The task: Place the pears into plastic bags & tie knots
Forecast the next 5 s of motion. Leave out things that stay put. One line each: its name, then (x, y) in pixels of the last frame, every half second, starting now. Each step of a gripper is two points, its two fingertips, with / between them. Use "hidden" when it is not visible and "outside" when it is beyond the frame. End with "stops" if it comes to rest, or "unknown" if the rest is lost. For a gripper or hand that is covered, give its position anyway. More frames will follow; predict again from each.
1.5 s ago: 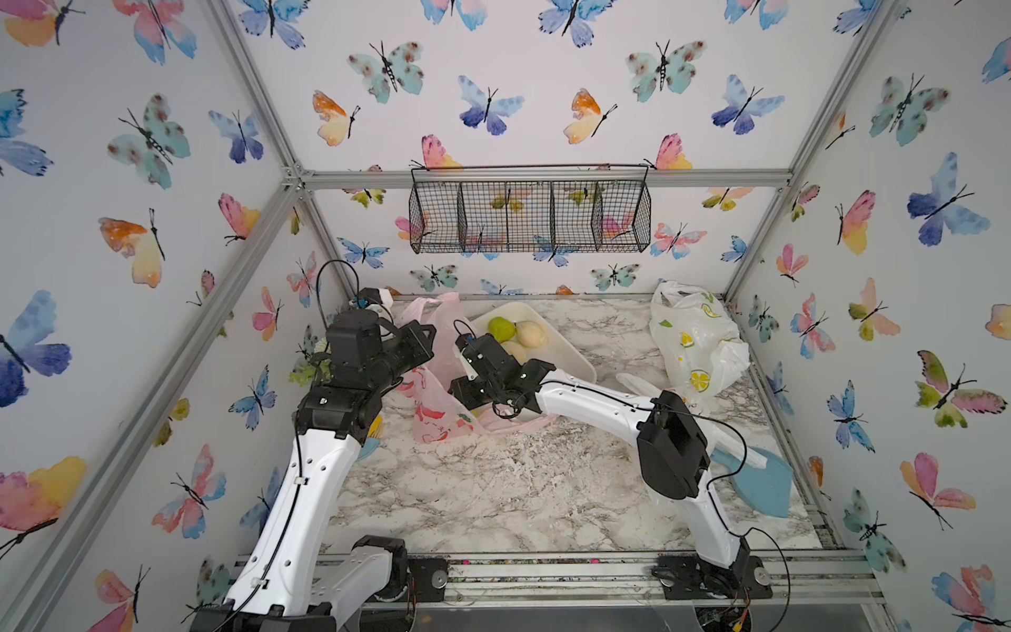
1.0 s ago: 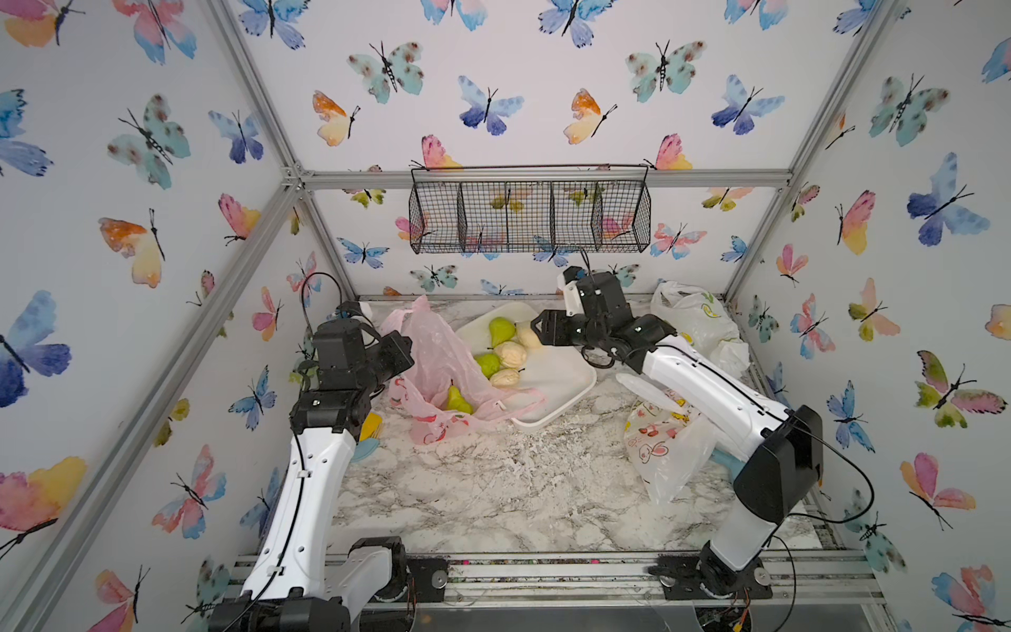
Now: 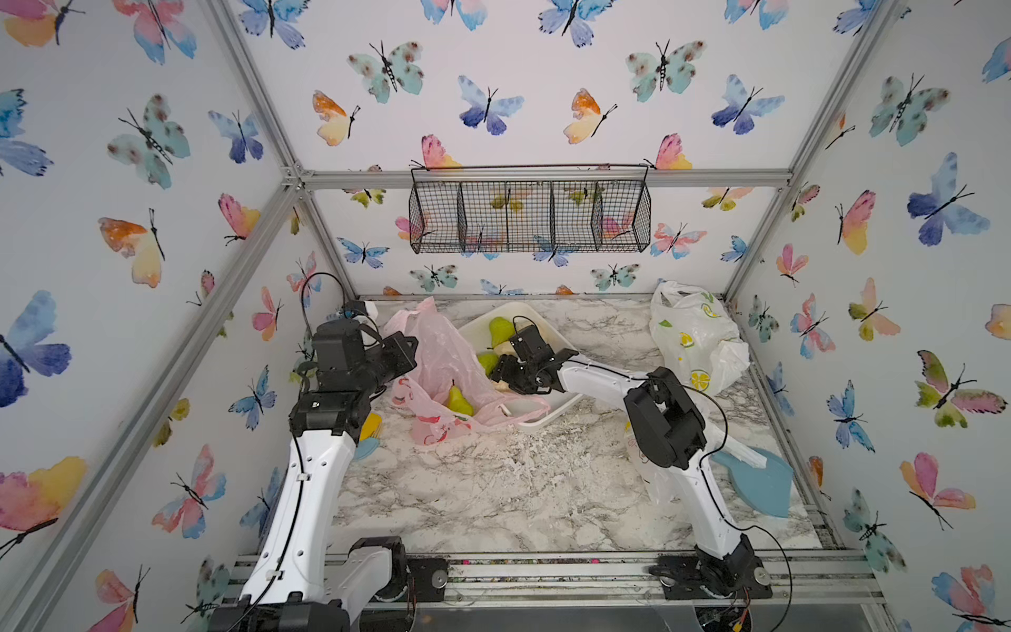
pale yellow pear: (506, 381) (490, 389) (475, 397) (467, 406) (482, 417) stops
pale yellow pear: (512, 354) hidden hidden hidden (512, 354) (511, 353) (510, 351) (509, 351) hidden (458, 416) (455, 416)
robot's left gripper: (416, 342)/(417, 341) (417, 342)/(418, 341) (429, 340)/(430, 340) (429, 343)/(431, 343) (426, 343)/(428, 342) (427, 344)/(429, 343) (428, 344)/(429, 344) (436, 342)/(437, 341) stops
robot's right gripper: (491, 374)/(513, 386) (520, 353)/(541, 360) (452, 363)/(474, 365) (447, 373)/(480, 369) (532, 327)/(557, 327) (495, 345)/(522, 344) (500, 352)/(520, 352) (476, 368)/(498, 362) (438, 384)/(471, 376) (524, 410)/(556, 406) (532, 430)/(538, 429)

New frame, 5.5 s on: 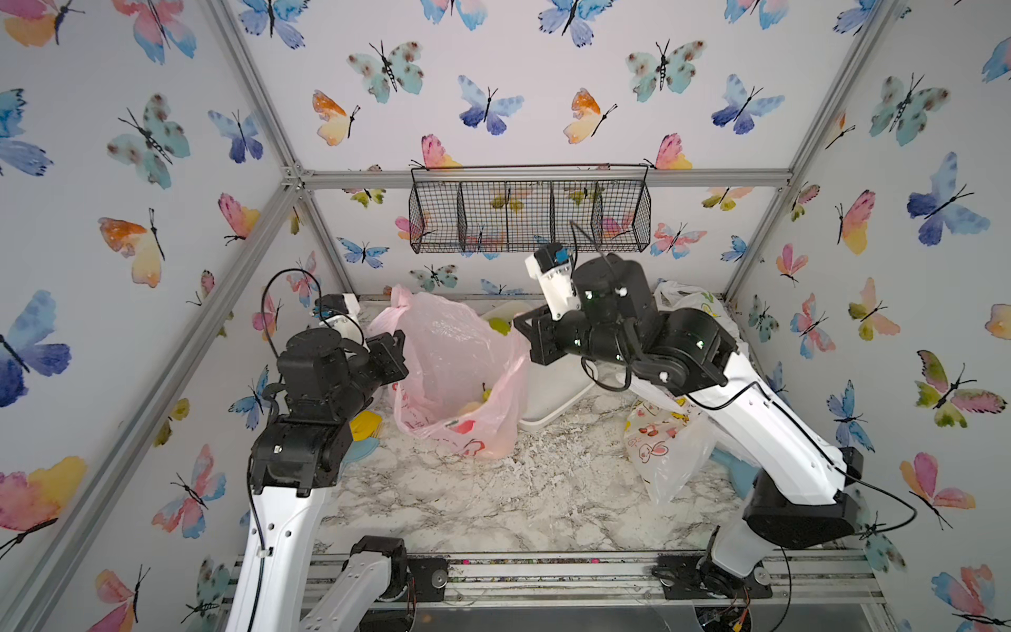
pink plastic bag: (455, 371) (512, 386) (523, 386) stops
green pear: (482, 397) hidden hidden hidden hidden hidden (536, 395) (537, 395) (542, 394) stops
robot's left gripper: (403, 335)/(405, 335) (467, 368)/(469, 368) (488, 355)/(489, 354) (497, 353)/(499, 353) (499, 358)/(500, 358) (464, 367)/(504, 382) (468, 334)/(505, 359) (491, 319)/(520, 350) (492, 329)/(507, 349) (497, 331)/(508, 346) (500, 337)/(501, 337)
robot's right gripper: (516, 321)/(518, 321) (556, 322)/(559, 321) (552, 294)/(577, 287) (501, 309)/(521, 312) (489, 315)/(495, 319) (480, 308)/(481, 309) (481, 314)/(482, 314) (480, 322)/(481, 323) (478, 327)/(478, 327) (475, 328)/(475, 329) (532, 286)/(541, 288)

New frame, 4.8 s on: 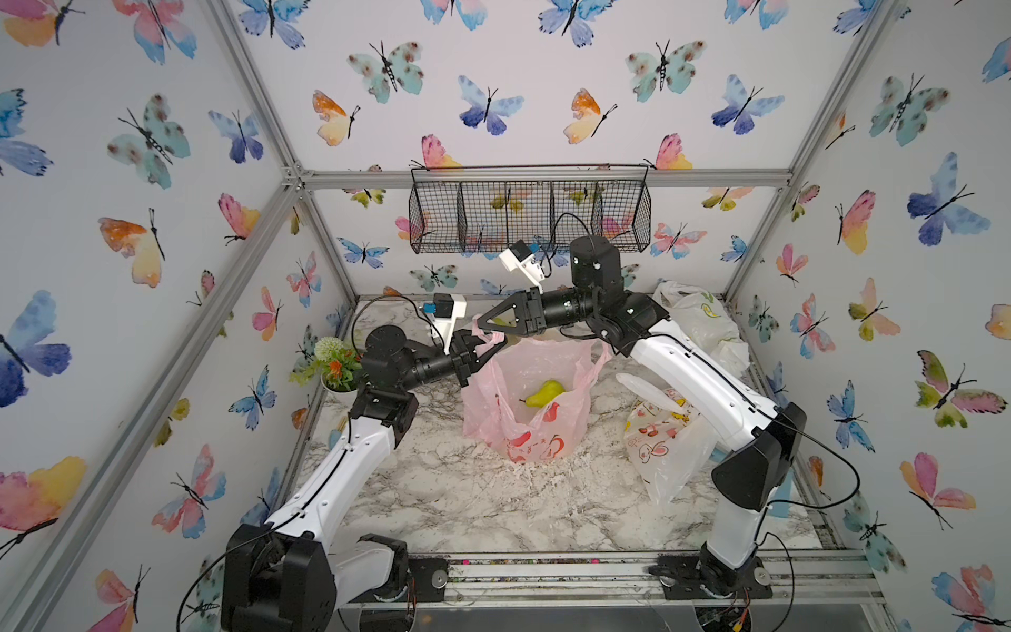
robot's left gripper: (503, 336)/(504, 337) (481, 329)/(482, 330) (478, 331)/(479, 331) (478, 334)/(479, 334) (478, 336)/(479, 336) (494, 343)/(495, 344) (505, 352)/(507, 353) (501, 361)/(511, 369) (497, 347)/(505, 354) stops
robot's right gripper: (480, 322)/(481, 324) (592, 327)/(620, 320) (542, 382)/(573, 354) (543, 357)/(574, 332) (536, 348)/(545, 339) (550, 343)/(551, 342) (515, 352)/(516, 350) (508, 357)/(509, 356) (504, 359)/(505, 358) (503, 367)/(512, 351) (512, 358)/(512, 357)

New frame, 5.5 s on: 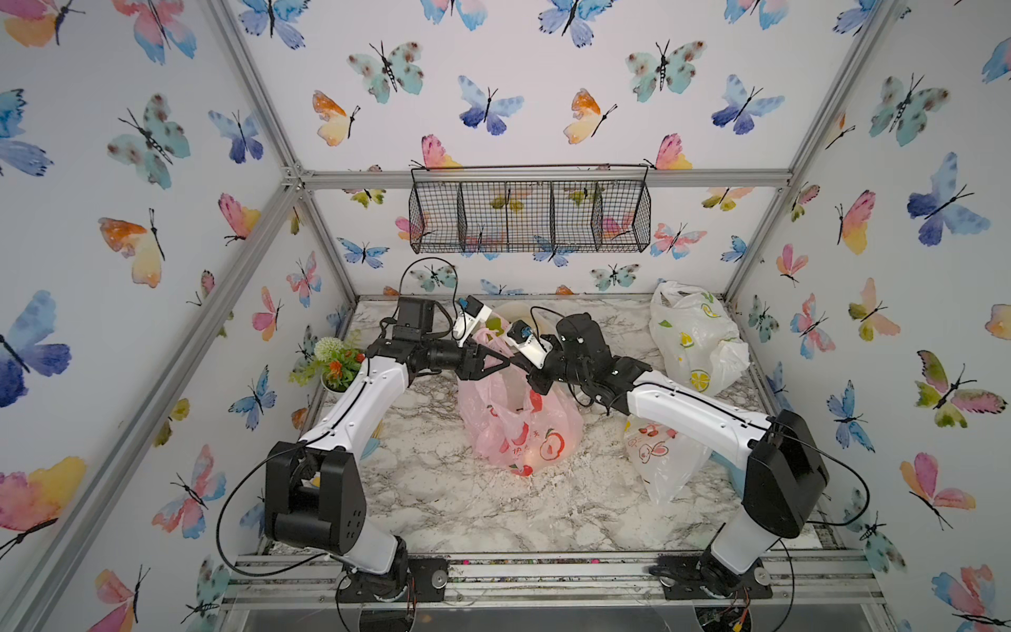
robot's right gripper: (509, 361)/(510, 360) (507, 364)/(508, 363) (540, 324)/(554, 313) (515, 322)/(525, 318) (519, 323)/(519, 323) (512, 326)/(522, 321) (528, 323)/(528, 323) (540, 322)/(541, 322) (521, 394)/(522, 393) stops

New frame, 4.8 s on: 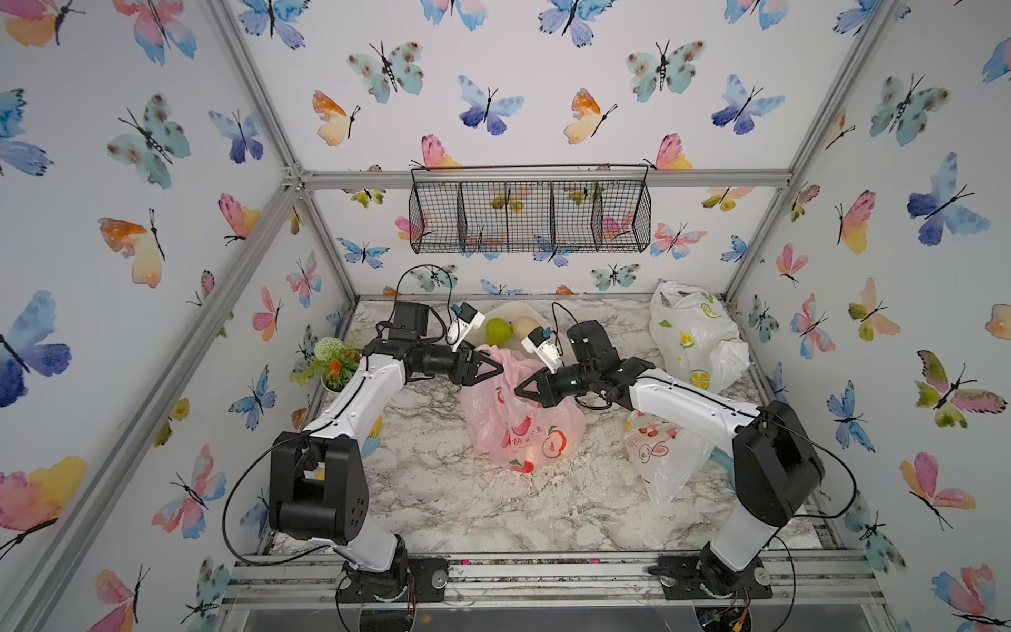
robot's left gripper: (495, 360)/(503, 368) (513, 367)/(519, 375) (512, 366)/(512, 367) (513, 364)/(514, 364) (514, 364)/(515, 365) (513, 363)/(514, 364) (513, 360)/(514, 360) (507, 372)/(517, 383) (527, 386)/(535, 400) (491, 349)/(503, 361) (524, 388)/(534, 399)
robot's right gripper: (515, 393)/(516, 392) (515, 393)/(515, 393) (519, 389)/(526, 383) (524, 370)/(539, 347) (513, 372)/(522, 354) (520, 366)/(528, 349) (518, 364)/(520, 360) (525, 351)/(526, 350) (517, 340)/(518, 339) (519, 344)/(520, 343) (517, 349)/(518, 346)

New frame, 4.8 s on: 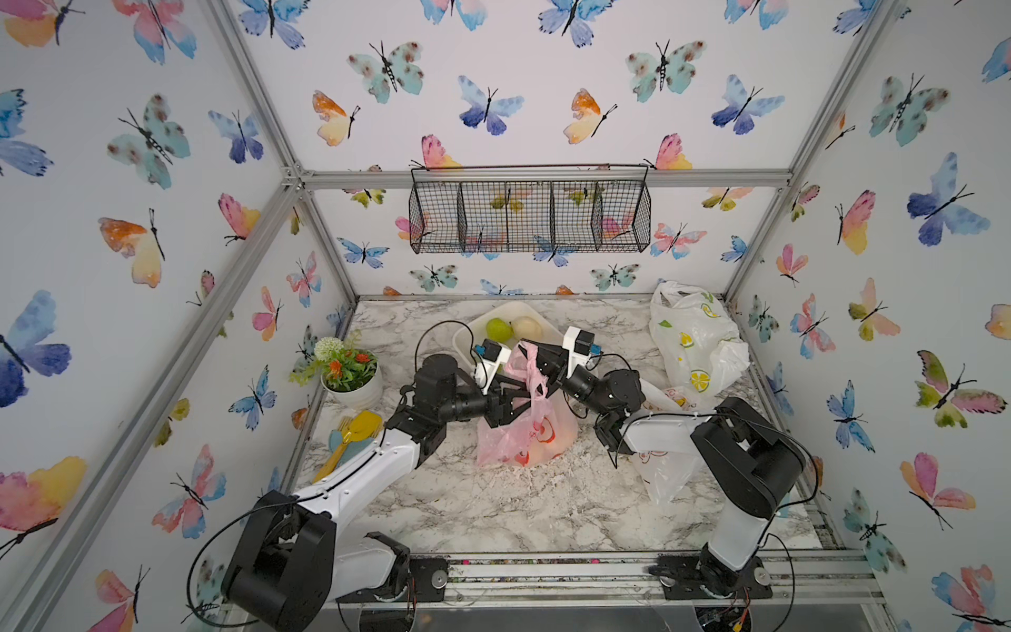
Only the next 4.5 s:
robot's left gripper: (527, 386)/(537, 397) (491, 363)/(503, 374) (504, 366)/(511, 374) (519, 372)/(520, 373) (505, 355)/(506, 356) (505, 359)/(506, 359) (505, 360)/(506, 360) (509, 360)/(510, 360) (509, 364)/(510, 365) (464, 379)/(465, 379)
robot's right gripper: (519, 344)/(520, 343) (518, 353)/(519, 352) (518, 353)/(519, 352) (517, 354)/(519, 352) (538, 349)/(551, 344) (514, 389)/(526, 390) (513, 392)/(523, 394) (513, 394)/(521, 397) (523, 395)/(524, 395) (602, 435)/(603, 436)

